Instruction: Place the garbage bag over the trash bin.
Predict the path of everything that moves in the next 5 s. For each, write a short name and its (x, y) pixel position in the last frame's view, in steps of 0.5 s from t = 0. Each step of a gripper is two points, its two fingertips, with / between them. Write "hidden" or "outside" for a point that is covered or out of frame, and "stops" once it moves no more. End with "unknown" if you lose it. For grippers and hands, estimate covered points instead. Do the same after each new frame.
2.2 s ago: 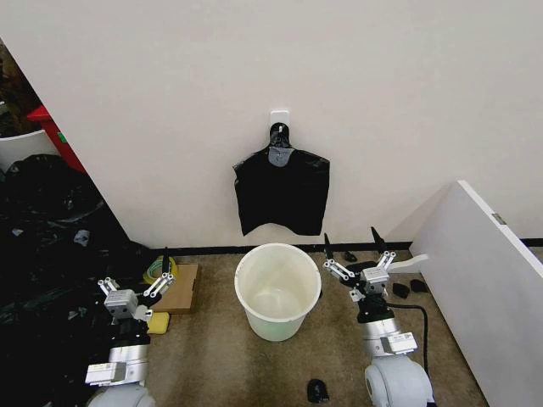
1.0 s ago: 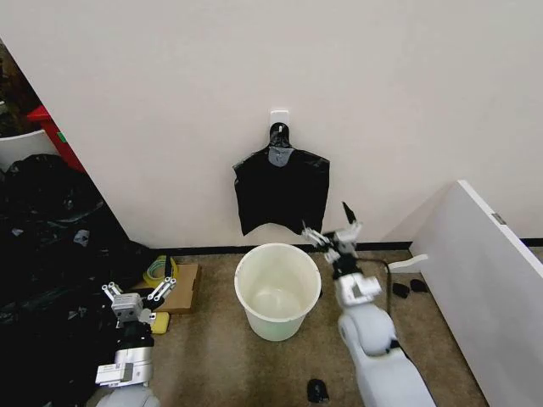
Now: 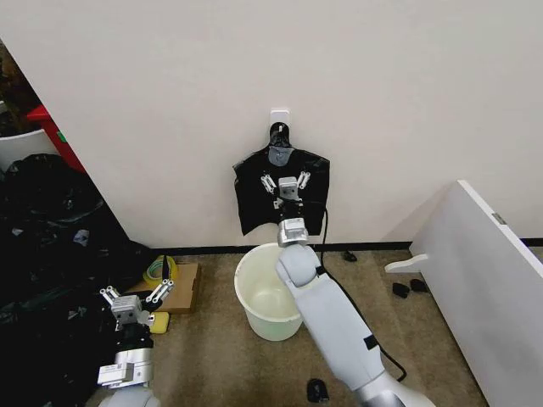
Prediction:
black garbage bag: (282, 187) (283, 187) (282, 187) (280, 190) (279, 191) (277, 199) (278, 202) (280, 198) (283, 194) stops
robot's left gripper: (119, 263)/(163, 259) (115, 263)/(160, 258) (116, 263)/(160, 259) (113, 265)/(157, 260) (118, 265)/(162, 261) (120, 262)/(165, 258) (119, 259)/(164, 255) (112, 246)/(157, 241) (124, 242)/(168, 239) (127, 248)/(168, 245) (127, 250)/(168, 247)
robot's right gripper: (294, 157)/(268, 160) (291, 157)/(274, 159) (280, 156)/(280, 156) (275, 177)/(274, 177) (272, 227)/(272, 227) (275, 261)/(275, 261) (268, 289)/(268, 289) (280, 288)/(273, 294) (321, 236)/(295, 248) (298, 211)/(279, 224) (301, 211)/(287, 223)

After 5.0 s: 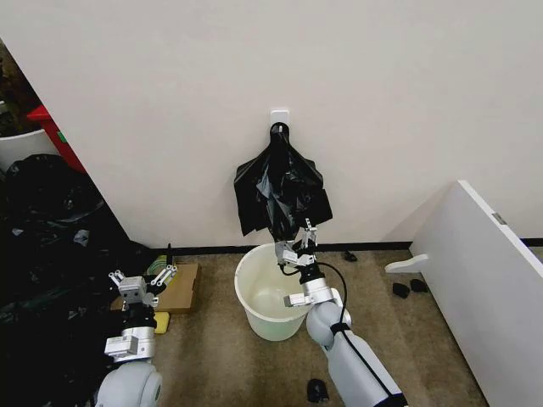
black garbage bag: (283, 194) (286, 194) (287, 193) (286, 194) (285, 198) (285, 203) (284, 208) (284, 213) (283, 218) (283, 222) (282, 227)
robot's left gripper: (127, 250)/(168, 247) (124, 252)/(166, 248) (124, 245)/(165, 242) (161, 214)/(198, 219) (222, 198)/(249, 220) (247, 199)/(266, 217) (255, 200)/(263, 207) (248, 201)/(248, 201) (242, 228)/(242, 228) (232, 204)/(232, 204) (242, 229)/(242, 230)
robot's right gripper: (301, 211)/(287, 223) (304, 207)/(298, 211) (315, 211)/(315, 211) (292, 207)/(292, 207) (277, 203)/(277, 203) (274, 204)/(274, 204) (274, 205)/(274, 206) (277, 205)/(277, 205) (302, 250)/(302, 250) (332, 241)/(331, 241) (349, 245)/(349, 245)

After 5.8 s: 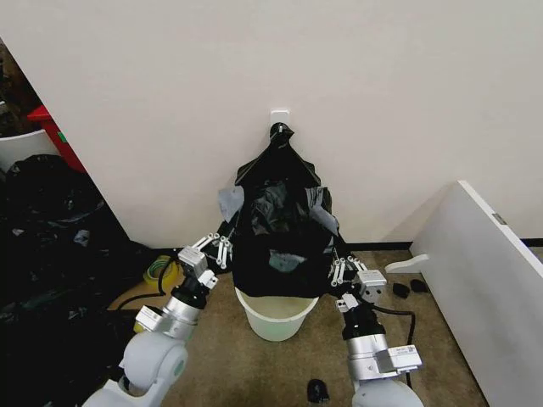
black garbage bag: (282, 235) (276, 238) (274, 248) (279, 245) (279, 255) (281, 268) (279, 275) (274, 288) (273, 298) (276, 303) (278, 309)
robot's left gripper: (236, 217)/(236, 217) (236, 211)/(236, 211) (238, 218)/(238, 218) (245, 225)/(245, 225) (252, 240)/(252, 240) (252, 263)/(253, 263) (235, 278)/(235, 278) (220, 299)/(220, 299) (222, 315)/(222, 315) stops
robot's right gripper: (337, 235)/(337, 235) (334, 245)/(334, 245) (330, 253)/(330, 253) (340, 235)/(340, 234) (339, 237)/(339, 237) (330, 255)/(329, 255) (332, 290)/(331, 290) (333, 316)/(333, 316) (336, 325)/(336, 326) (339, 320)/(338, 320) (338, 316)/(337, 316)

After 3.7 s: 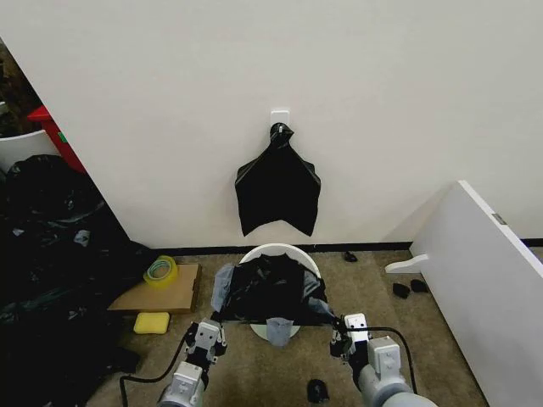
black garbage bag: (271, 294) (274, 300) (277, 305) (274, 305) (268, 302) (265, 309) (264, 311) (272, 310) (266, 306) (260, 302) (253, 296)
robot's left gripper: (219, 308)/(219, 308) (223, 311)/(223, 312) (224, 314)/(225, 314) (224, 311)/(225, 311) (188, 301)/(207, 305) (175, 312)/(211, 319) (164, 316)/(202, 321) (201, 326)/(234, 334) (198, 331)/(230, 344) (168, 290)/(201, 300) (159, 262)/(194, 274)
robot's right gripper: (333, 318)/(333, 318) (339, 324)/(339, 324) (337, 318)/(337, 318) (338, 317)/(338, 317) (355, 331)/(334, 335) (369, 338)/(331, 345) (370, 331)/(332, 337) (366, 315)/(328, 319) (354, 300)/(319, 303) (359, 300)/(325, 303) (361, 303)/(326, 305)

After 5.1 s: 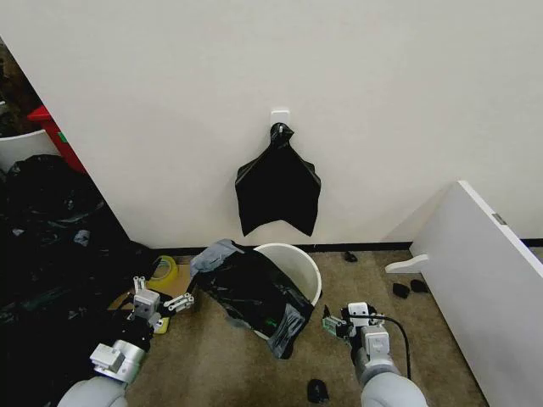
black garbage bag: (251, 295) (263, 305) (263, 318) (264, 317) (264, 316) (264, 316) (264, 316) (264, 316) (263, 316) (263, 313) (264, 310)
white plastic trash bin: (277, 291) (277, 291) (277, 291) (277, 291) (277, 291) (277, 291) (277, 291) (277, 291) (276, 292) (286, 297) (300, 303)
robot's left gripper: (161, 262)/(196, 274) (189, 288)/(211, 316) (188, 316)/(200, 351) (194, 348)/(195, 391) (179, 282)/(196, 317) (162, 229)/(197, 238) (145, 236)/(182, 239) (142, 244)/(179, 245) (145, 249)/(182, 250) (148, 250)/(185, 251) (142, 246)/(180, 246)
robot's right gripper: (361, 304)/(326, 306) (362, 304)/(327, 307) (362, 305)/(327, 308) (360, 304)/(325, 307) (368, 300)/(329, 303) (348, 265)/(317, 273) (325, 243)/(303, 256) (301, 242)/(283, 258) (292, 253)/(284, 259) (310, 264)/(310, 264) (335, 299)/(335, 299)

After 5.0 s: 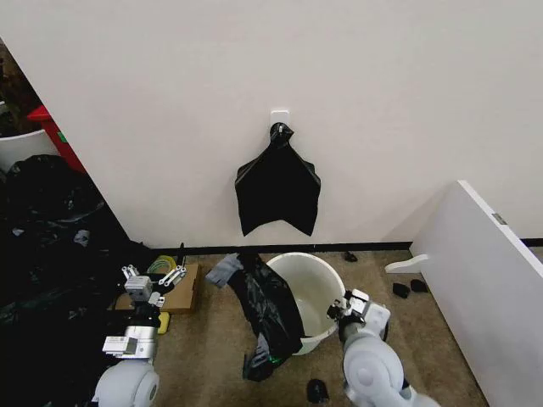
black garbage bag: (264, 310) (270, 313) (272, 314) (271, 313) (272, 311) (274, 309) (279, 309) (279, 314) stops
white plastic trash bin: (300, 303) (306, 311) (310, 315) stops
robot's left gripper: (142, 246)/(180, 246) (131, 243)/(171, 242) (129, 244)/(169, 242) (128, 251)/(167, 248) (124, 255)/(163, 252) (152, 257)/(189, 257) (187, 261)/(221, 267) (240, 298)/(270, 305) (247, 299)/(277, 305) (257, 302)/(285, 307) (264, 305)/(275, 307)
robot's right gripper: (335, 299)/(335, 299) (341, 317)/(341, 317) (360, 310)/(342, 299) (298, 290)/(261, 296) (290, 294)/(265, 300) (293, 296)/(287, 297) (300, 301)/(300, 301) (294, 309)/(294, 309) (291, 309)/(291, 309) (291, 308)/(291, 308) (293, 305)/(293, 305)

